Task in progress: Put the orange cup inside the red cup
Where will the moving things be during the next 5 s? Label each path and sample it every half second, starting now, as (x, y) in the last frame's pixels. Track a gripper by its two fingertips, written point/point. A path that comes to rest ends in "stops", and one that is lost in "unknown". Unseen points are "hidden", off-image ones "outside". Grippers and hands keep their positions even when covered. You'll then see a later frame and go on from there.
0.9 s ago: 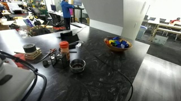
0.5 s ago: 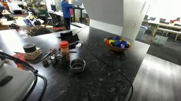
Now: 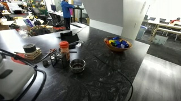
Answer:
small orange cup: hidden (19, 72) (19, 72) (19, 72) (19, 72) (19, 72) (19, 72) (19, 72) (19, 72) (20, 71) (24, 68)
black two-finger gripper: outside (31, 91)/(29, 83) (38, 74)/(32, 69) (35, 69)/(27, 65) (35, 64)/(23, 62) (36, 62)/(21, 60) (27, 64)/(11, 64) (25, 68)/(9, 69) (26, 68)/(9, 71) (27, 71)/(14, 74) (27, 67)/(20, 69)

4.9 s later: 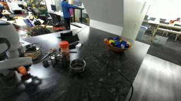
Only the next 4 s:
small orange cup: (23, 70) (26, 60) (28, 51) (23, 45) (20, 48) (17, 54) (18, 59) (20, 61) (20, 61)
black two-finger gripper: (26, 70)/(20, 72) (30, 60)/(23, 61) (32, 50)/(25, 52) (27, 43)/(20, 45) (23, 47)/(16, 49) (21, 53)/(13, 55) (22, 53)/(10, 56) stops

